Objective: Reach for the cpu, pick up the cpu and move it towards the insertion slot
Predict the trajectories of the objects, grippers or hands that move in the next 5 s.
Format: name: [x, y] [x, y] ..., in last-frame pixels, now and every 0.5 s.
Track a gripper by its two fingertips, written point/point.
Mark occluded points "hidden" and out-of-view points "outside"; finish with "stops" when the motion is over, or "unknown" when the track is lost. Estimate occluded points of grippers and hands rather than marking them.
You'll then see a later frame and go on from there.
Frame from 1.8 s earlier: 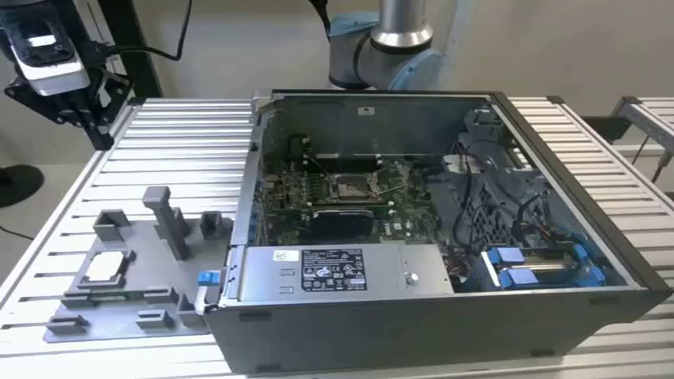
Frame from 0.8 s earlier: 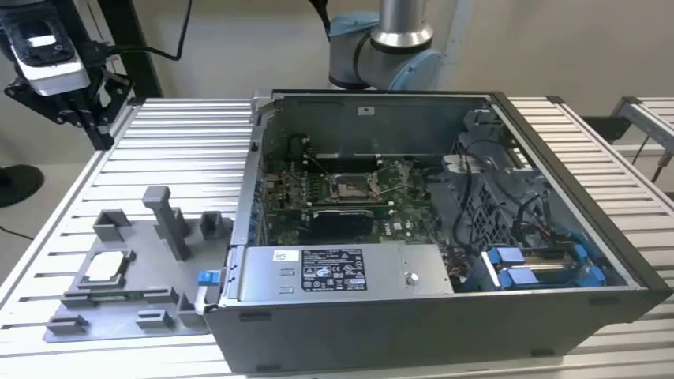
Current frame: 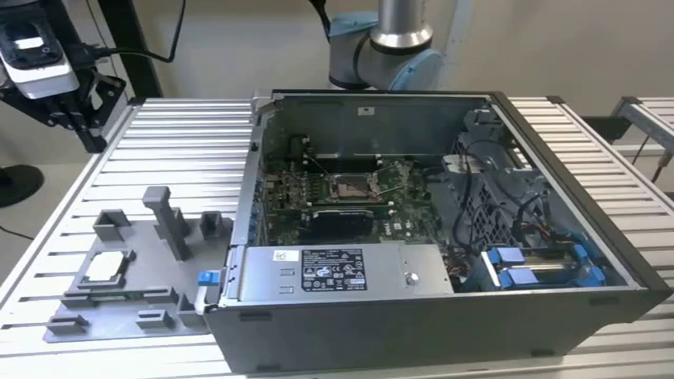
black two-finger gripper: [94, 152]/[101, 151] [84, 158]/[91, 157] [73, 164]/[82, 163] [67, 167]/[76, 166] [64, 167]/[79, 166] [47, 166]/[92, 164] [43, 165]/[95, 163] [44, 166]/[95, 164] [47, 170]/[97, 169] [50, 175]/[99, 174] [52, 180]/[101, 178]

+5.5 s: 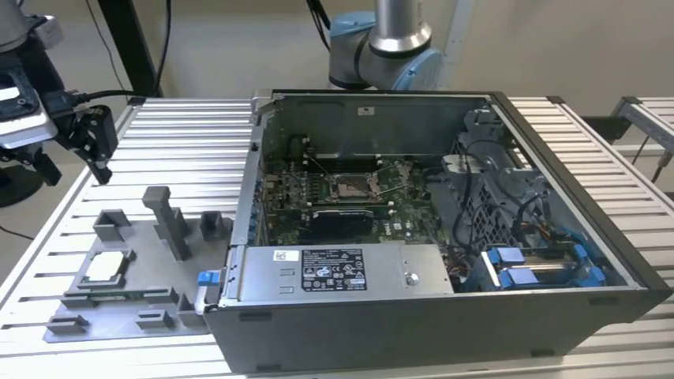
black two-finger gripper: [54, 184]/[102, 182] [57, 191]/[105, 188] [58, 195]/[105, 193] [59, 195]/[106, 193] [60, 197]/[107, 195] [61, 199]/[108, 197] [62, 201]/[109, 199] [64, 204]/[110, 202] [66, 206]/[112, 204] [67, 209]/[113, 207] [69, 211]/[115, 209]

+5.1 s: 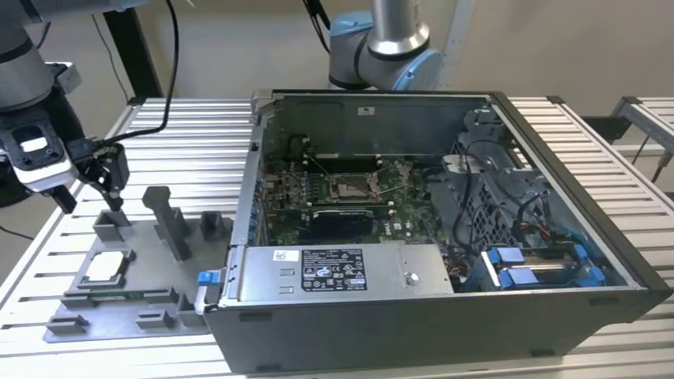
black two-finger gripper: [69, 212]/[115, 210] [71, 213]/[116, 211] [72, 215]/[117, 213] [73, 217]/[118, 215] [74, 223]/[119, 221] [75, 228]/[119, 226] [75, 234]/[119, 232] [76, 238]/[120, 236] [77, 242]/[121, 240] [77, 247]/[121, 245] [78, 252]/[121, 249]

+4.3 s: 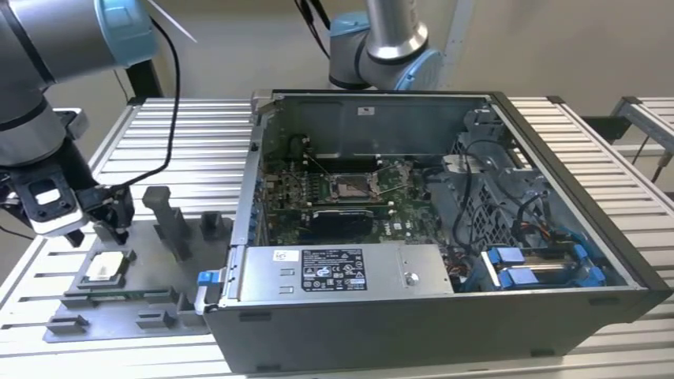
black two-finger gripper: [77, 245]/[121, 243] [78, 250]/[121, 248] [78, 255]/[122, 253] [79, 260]/[122, 259] [80, 265]/[123, 264] [81, 267]/[123, 266] [82, 269]/[123, 268] [84, 269]/[122, 268] stops

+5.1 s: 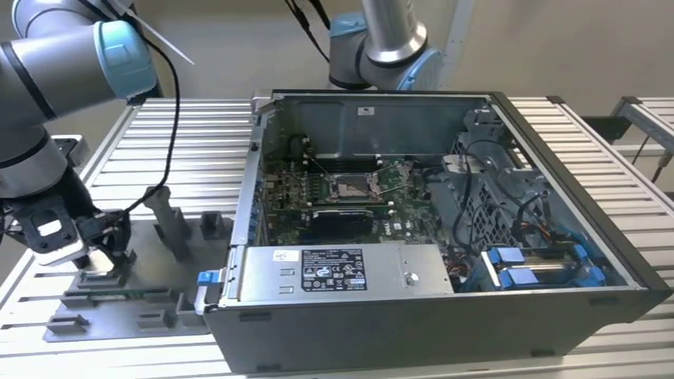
silver square CPU: [99, 260] [92, 253] [85, 244] [78, 236] [70, 226] [61, 216] [51, 205] [41, 194] [29, 180] [17, 166] [6, 151]
black two-finger gripper: [82, 264]/[117, 263] [75, 257]/[110, 256] [68, 250]/[103, 248] [61, 241]/[97, 239] [53, 232]/[89, 230] [42, 220]/[80, 218] [32, 207]/[71, 206] [22, 196]/[62, 195] [10, 182]/[52, 181] [3, 168]/[42, 167] [0, 154]/[32, 153]

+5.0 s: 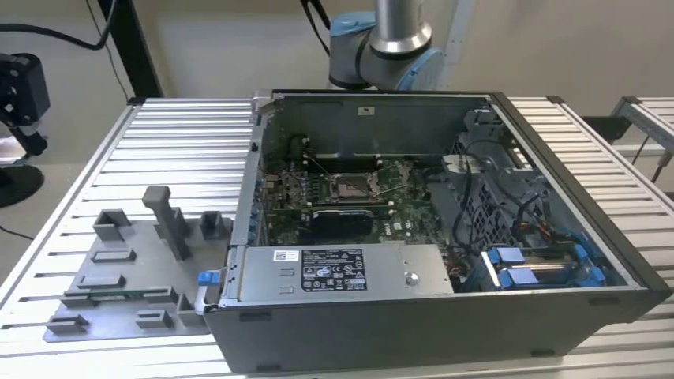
silver square CPU: [6, 151] [4, 148] [3, 146] [2, 143] [1, 142] [1, 142] [12, 142] [24, 141] [36, 141] [53, 141] [74, 140]
black two-finger gripper: [0, 154]/[32, 153] [0, 151]/[29, 150] [0, 149]/[28, 148] [0, 146]/[26, 145] [0, 145]/[26, 144] [0, 145]/[26, 144] [1, 145]/[38, 144] [4, 144]/[50, 143] [16, 144]/[61, 143] [33, 144]/[78, 143] [54, 144]/[99, 143]

